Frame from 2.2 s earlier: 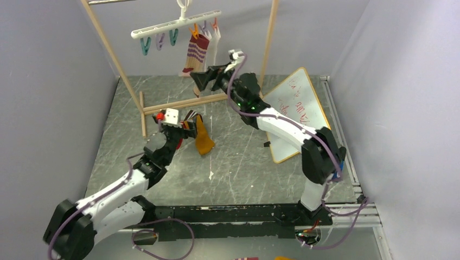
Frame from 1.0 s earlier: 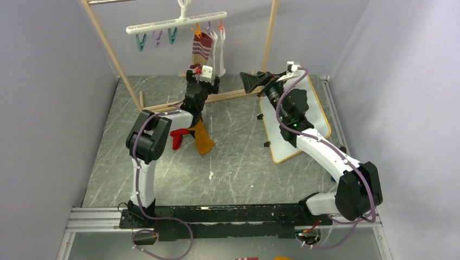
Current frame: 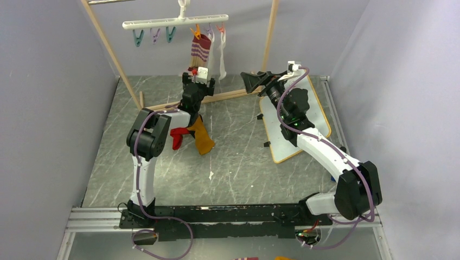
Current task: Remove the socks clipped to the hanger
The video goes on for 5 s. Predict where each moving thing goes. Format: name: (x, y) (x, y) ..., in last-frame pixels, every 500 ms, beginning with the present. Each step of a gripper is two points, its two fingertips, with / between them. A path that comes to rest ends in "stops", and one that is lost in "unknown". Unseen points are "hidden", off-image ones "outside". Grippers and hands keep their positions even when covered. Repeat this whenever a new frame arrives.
maroon striped beige sock: (200, 55) (198, 55) (198, 55) (197, 55) (196, 55) (196, 59) (196, 60) (196, 61) (196, 60) (196, 76) (196, 110)
robot's left gripper: (192, 77)/(210, 81) (192, 82)/(209, 85) (196, 83)/(203, 84) (197, 88)/(197, 88) (197, 90)/(198, 90) (200, 92)/(200, 92) (203, 96)/(203, 96) stops
robot's right gripper: (242, 72)/(258, 72) (242, 73)/(258, 72) (242, 73)/(258, 73) (235, 73)/(249, 71) (190, 57)/(206, 50) (193, 50)/(209, 44) (189, 36)/(205, 31) (188, 32)/(202, 28) (188, 29)/(199, 25) (189, 29)/(197, 26) (192, 27)/(194, 26)

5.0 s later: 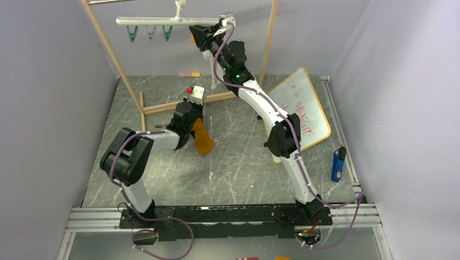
maroon striped beige sock: (196, 113) (194, 121) (188, 128) (190, 135) stops
white sock: (212, 63) (211, 65) (215, 62) (211, 58) (212, 59) (211, 57) (209, 56) (208, 59) (209, 66) (210, 72) (214, 75)
white sock: (222, 59) (222, 60) (223, 60) (224, 55) (223, 56) (223, 53) (222, 53) (221, 55) (223, 65) (225, 74) (224, 73)
white clip hanger: (173, 22) (174, 24) (176, 24) (177, 22) (176, 23) (176, 23) (175, 23) (176, 23) (180, 22) stops
pink clothes clip: hidden hidden hidden (223, 28) (221, 30) (221, 27) (219, 28) (221, 28) (221, 39) (220, 52) (221, 50)
robot's left gripper: (201, 100)/(201, 100) (197, 119)/(197, 119) (192, 139)/(209, 144) (181, 114)/(201, 118) (194, 98)/(213, 103) (202, 78)/(220, 81) (211, 70)/(211, 70) (210, 85)/(210, 85) (222, 87)/(222, 87) (227, 94)/(227, 94) (228, 97)/(229, 97)
robot's right gripper: (192, 27)/(194, 26) (192, 28)/(194, 28) (190, 35)/(198, 32) (200, 67)/(213, 62) (235, 70)/(250, 67) (244, 71)/(259, 70) (243, 73)/(258, 71) (240, 76)/(255, 73) (250, 73)/(266, 69) (214, 81)/(231, 72) (196, 63)/(214, 55)

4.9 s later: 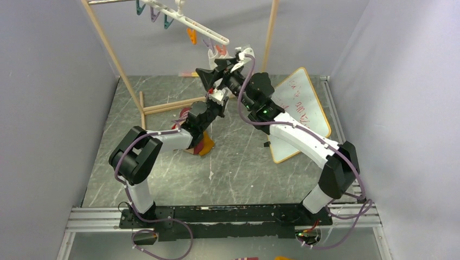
white sock: (213, 75) (216, 76) (216, 76) (217, 75) (217, 75) (217, 75) (218, 84) (223, 110) (212, 120) (204, 140) (205, 140)
white sock: (224, 73) (225, 74) (226, 73) (225, 70) (225, 70) (225, 70) (225, 69) (224, 68) (225, 64) (227, 65) (227, 61)
pink clothes clip: (221, 50) hidden hidden hidden hidden hidden hidden hidden hidden (227, 37) (227, 35)
robot's left gripper: (228, 97)/(229, 97) (229, 97)/(229, 98) (228, 98)/(228, 98) (228, 98)/(228, 98) (228, 98)/(228, 98) (227, 98)/(228, 98) (226, 100)/(227, 100) (226, 102)/(226, 102) (212, 108)/(212, 108) (206, 137)/(206, 137) (200, 141)/(209, 144)
robot's right gripper: (197, 68)/(215, 60) (194, 50)/(214, 43) (199, 51)/(216, 46) (197, 42)/(213, 37) (201, 40)/(212, 37) (203, 40)/(210, 38) (203, 39)/(210, 38) (203, 40)/(209, 38) (194, 49)/(215, 40) (206, 66)/(226, 58) (215, 79)/(235, 71)

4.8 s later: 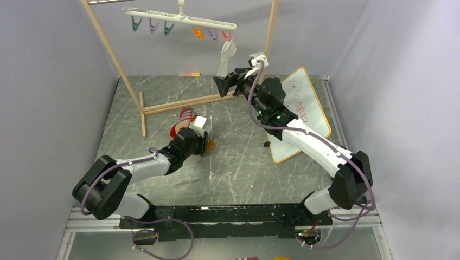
white sock: (203, 141) (211, 137) (212, 139) (214, 140) stops
white clip hanger: (180, 20) (180, 21) (180, 21) (180, 21) (178, 21) (178, 22) (178, 22) (177, 22) (171, 20) (168, 18) (174, 18)
pink clothes clip: (227, 36) (227, 34) (227, 33) (227, 31) (226, 31) (226, 29) (225, 28) (223, 28) (218, 36) (216, 42) (221, 42)
robot's left gripper: (203, 140)/(208, 143) (194, 134)/(205, 138) (193, 128)/(205, 132) (205, 104)/(218, 109) (212, 89)/(225, 94) (215, 80)/(227, 84) (220, 74)/(232, 78) (223, 72)/(227, 73) (227, 75)/(227, 75) (229, 85)/(229, 85) (231, 84)/(232, 84)
robot's right gripper: (215, 77)/(235, 69) (216, 84)/(236, 77) (226, 83)/(246, 77) (240, 78)/(259, 75) (244, 76)/(263, 74) (245, 76)/(264, 73) (246, 76)/(264, 73) (246, 76)/(264, 74) (245, 77)/(264, 74) (240, 66)/(258, 64) (226, 53)/(245, 49)

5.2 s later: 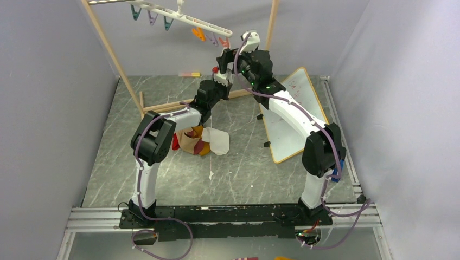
white sock: (226, 68) (226, 68) (226, 67) (226, 66) (226, 65) (225, 65) (225, 65) (225, 65) (225, 65) (225, 67) (228, 84)
white clip hanger: (178, 18) (175, 20) (175, 20) (176, 19) (175, 20) (175, 19) (174, 19) (175, 19) (179, 19) (177, 21) (191, 18)
robot's right gripper: (218, 58)/(238, 53) (221, 51)/(242, 49) (215, 51)/(235, 48) (216, 41)/(236, 39) (213, 37)/(233, 35) (213, 37)/(232, 36) (215, 37)/(230, 36) (217, 37)/(228, 36) (221, 37)/(224, 37) (221, 37)/(223, 37) (207, 45)/(228, 41)

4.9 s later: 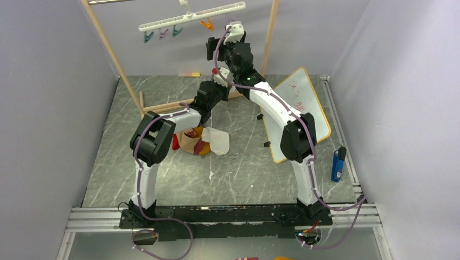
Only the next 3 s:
white sock: (229, 83) (226, 95) (212, 108) (207, 130) (206, 132) stops
white clip hanger: (192, 17) (183, 22) (193, 24) (188, 20) (194, 22) (190, 22) (187, 21)
robot's left gripper: (231, 85)/(232, 85) (226, 92)/(226, 92) (213, 97)/(213, 97) (207, 132)/(207, 133) (207, 137)/(209, 138) (194, 117)/(212, 123) (155, 113)/(176, 113)
robot's right gripper: (207, 44)/(228, 40) (222, 51)/(243, 47) (232, 68)/(253, 65) (236, 79)/(256, 77) (234, 82)/(254, 79) (227, 86)/(246, 83) (227, 87)/(246, 84)

